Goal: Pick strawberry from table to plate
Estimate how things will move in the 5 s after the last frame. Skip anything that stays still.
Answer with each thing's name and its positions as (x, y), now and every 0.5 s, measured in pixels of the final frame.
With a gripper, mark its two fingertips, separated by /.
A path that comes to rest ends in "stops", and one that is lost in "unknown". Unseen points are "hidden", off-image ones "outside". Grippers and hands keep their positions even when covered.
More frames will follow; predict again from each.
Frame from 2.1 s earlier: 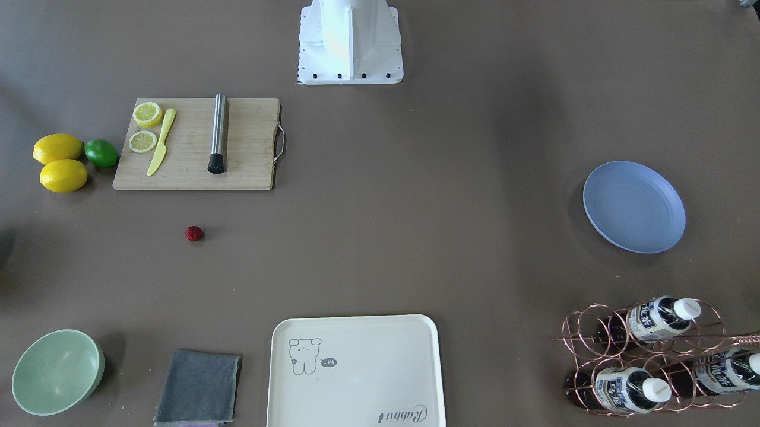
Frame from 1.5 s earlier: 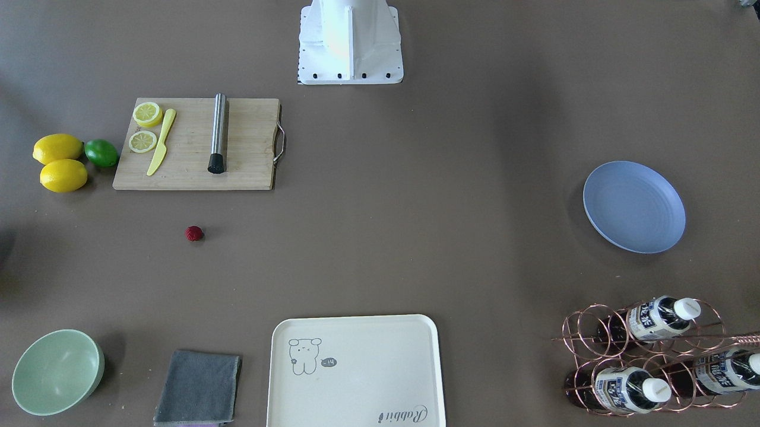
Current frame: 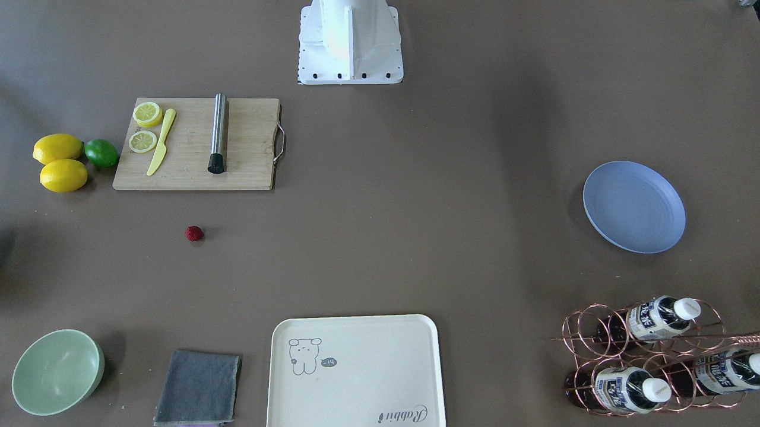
robot's left gripper: outside outside outside outside outside outside outside/(754, 143) outside/(721, 182) (728, 216)/(688, 206) (704, 219)/(666, 209) (687, 211)/(671, 206)
robot's right gripper: outside outside outside outside outside outside outside outside outside (7, 207)/outside (9, 208)/outside

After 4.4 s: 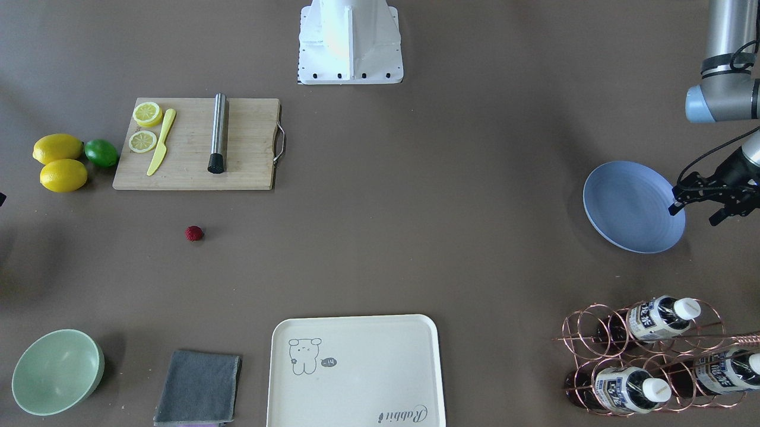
blue plate: (634, 206) (632, 207) (629, 207) (615, 206) (551, 199) (486, 191) (438, 187) (399, 184) (359, 180) (342, 179) (343, 180)
robot's left gripper: (706, 220)/(668, 211) (693, 213)/(669, 206) (675, 210)/(672, 209) (683, 214)/(682, 213) (624, 204)/(622, 203) (526, 190)/(524, 190) (459, 187)/(457, 187) (399, 178)/(397, 178) (391, 177)/(389, 177) (402, 178)/(391, 177) (429, 171)/(393, 165)
robot's right gripper: (6, 206)/outside (9, 208)/outside (9, 208)/outside (18, 209)/outside (54, 214)/(5, 214) (113, 222)/(66, 221) (163, 225)/(118, 223) (186, 223)/(142, 221) (199, 220)/(156, 218) (205, 220)/(162, 218) (210, 228)/(167, 226)

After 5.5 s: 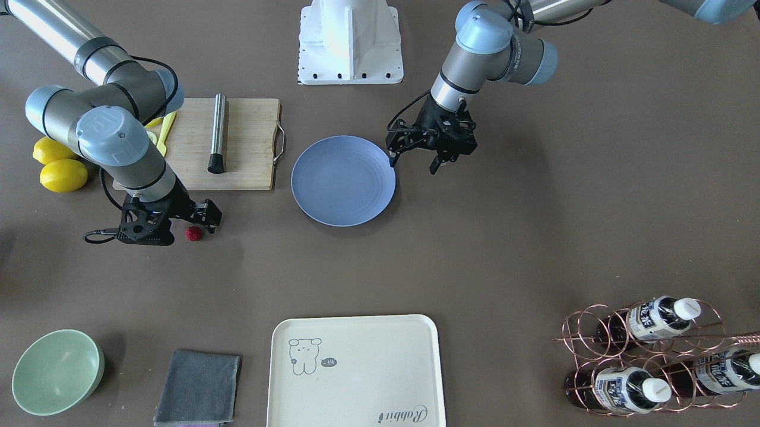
red strawberry: (194, 234) (197, 235) (222, 221) (250, 204) (277, 195) (305, 191) (333, 186) (343, 184) stops
robot's left gripper: (432, 170)/(395, 164) (446, 165)/(408, 156) (459, 170)/(421, 159) (550, 187)/(509, 169) (646, 186)/(601, 169) (706, 179)/(662, 163) (733, 181)/(687, 164) (741, 181)/(694, 164) (741, 182)/(694, 165) outside/(716, 162) outside/(755, 148)
robot's right gripper: (212, 231)/(171, 229) (208, 233)/(192, 232) (213, 233)/(198, 233) (249, 208)/(233, 207) (305, 182)/(290, 181) (336, 179)/(322, 179) (346, 185)/(332, 185) (353, 181)/(338, 182) (363, 179)/(324, 180) (313, 184)/(268, 185) (134, 203)/(82, 213)

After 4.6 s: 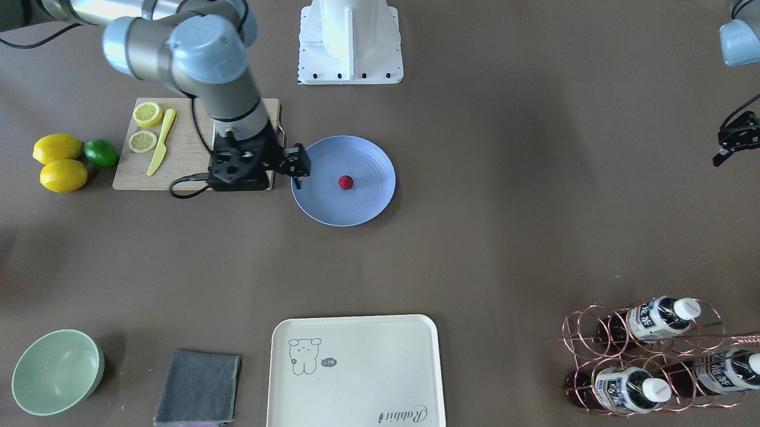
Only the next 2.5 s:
robot's left gripper: outside/(728, 158) outside outside outside outside outside
robot's right gripper: (270, 191)/(223, 194) (83, 200)/(29, 212) outside outside outside outside

